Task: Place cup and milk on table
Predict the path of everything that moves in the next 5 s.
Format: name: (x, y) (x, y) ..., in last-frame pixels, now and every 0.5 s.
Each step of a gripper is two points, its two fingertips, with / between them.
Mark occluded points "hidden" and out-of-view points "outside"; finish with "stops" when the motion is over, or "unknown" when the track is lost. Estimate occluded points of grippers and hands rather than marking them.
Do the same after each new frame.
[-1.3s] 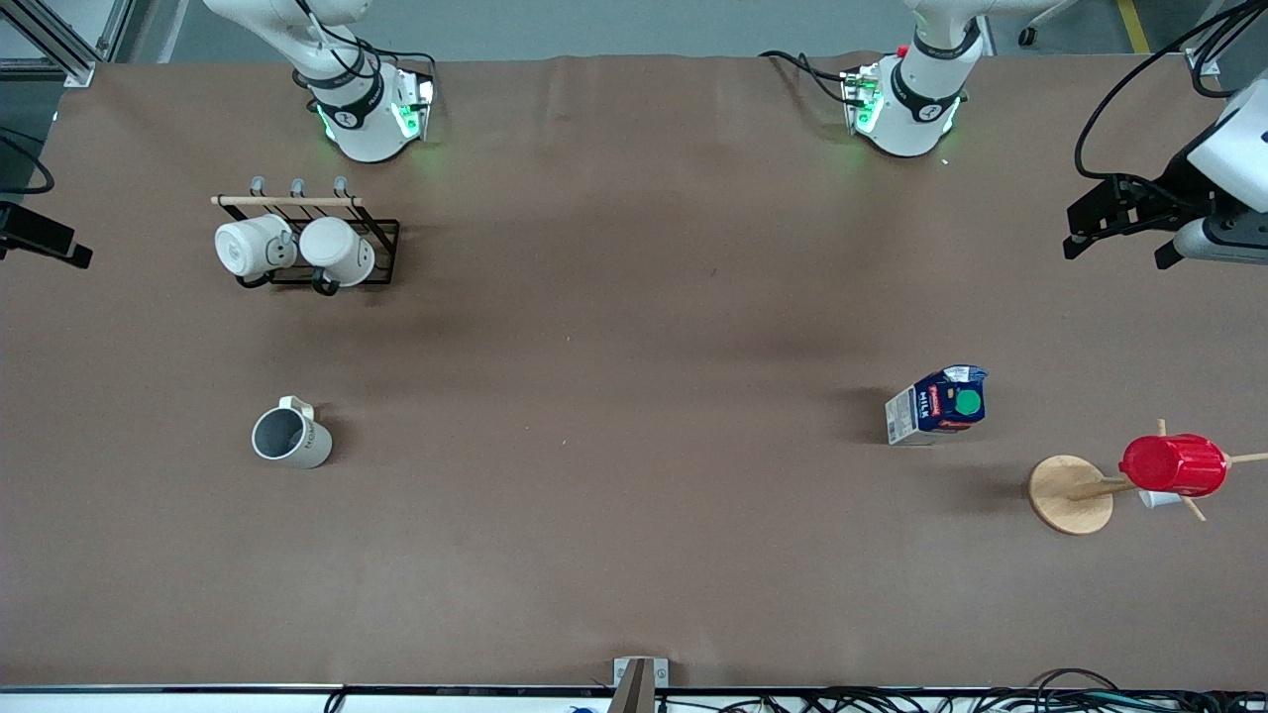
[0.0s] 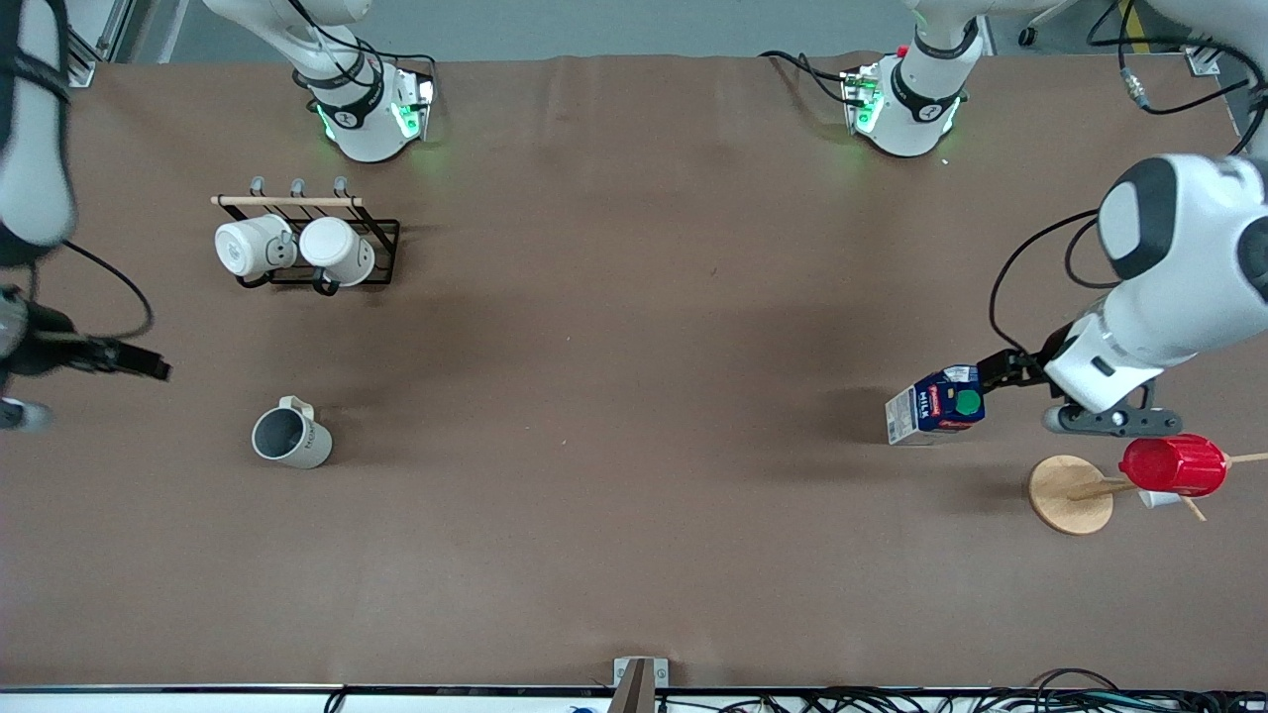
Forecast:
grey mug: (291, 434) (291, 434) (291, 434) (291, 434) (337, 426) (390, 417) (544, 388) (638, 379) (646, 386) stops
blue and white milk carton: (935, 406) (935, 406) (935, 406) (926, 401) (910, 398) (892, 396) (837, 388) (767, 381) (724, 374) (705, 372) (705, 372)
robot's left gripper: (985, 387)/(1052, 391) (937, 404)/(996, 406) (935, 399)/(971, 400) (924, 391)/(946, 392) (916, 383)/(939, 384) (892, 384)/(915, 383) (840, 378)/(863, 375) (757, 370)/(780, 366) (716, 362)/(739, 359) (697, 364)/(721, 361) (691, 368)/(716, 365)
robot's right gripper: (93, 360)/(159, 368) (198, 412)/(256, 415) (228, 430)/(282, 432) (253, 438)/(281, 439) (270, 433)/(273, 433) (366, 417)/(368, 418) (526, 377)/(528, 378) (619, 375)/(621, 376) (625, 380)/(627, 381) (606, 376)/(634, 383) (483, 371)/(541, 388)

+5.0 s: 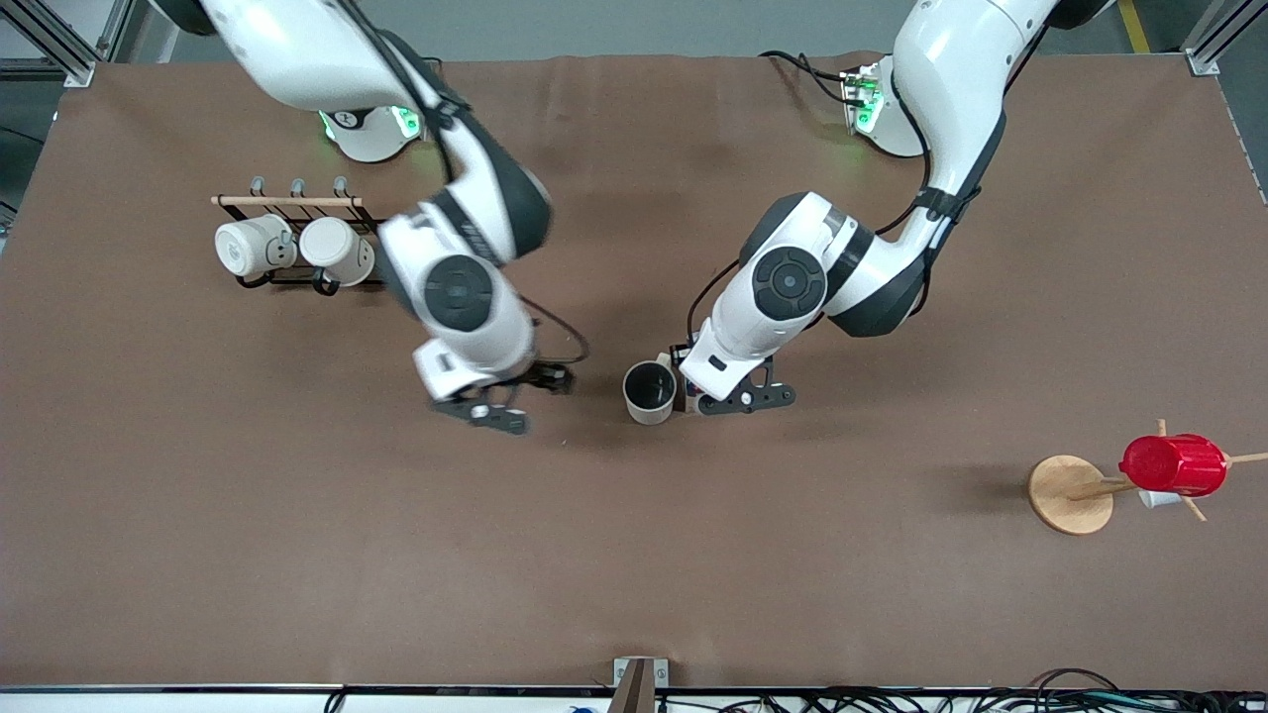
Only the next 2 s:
robot's left gripper: (692, 368)/(716, 365) (685, 367)/(711, 365) (676, 373)/(729, 368) (846, 375)/(914, 360) (1000, 302)/(1081, 300)
robot's right gripper: (495, 371)/(552, 387) (210, 363)/(277, 386) outside/(72, 288) outside/(87, 281) (19, 274)/(100, 281)

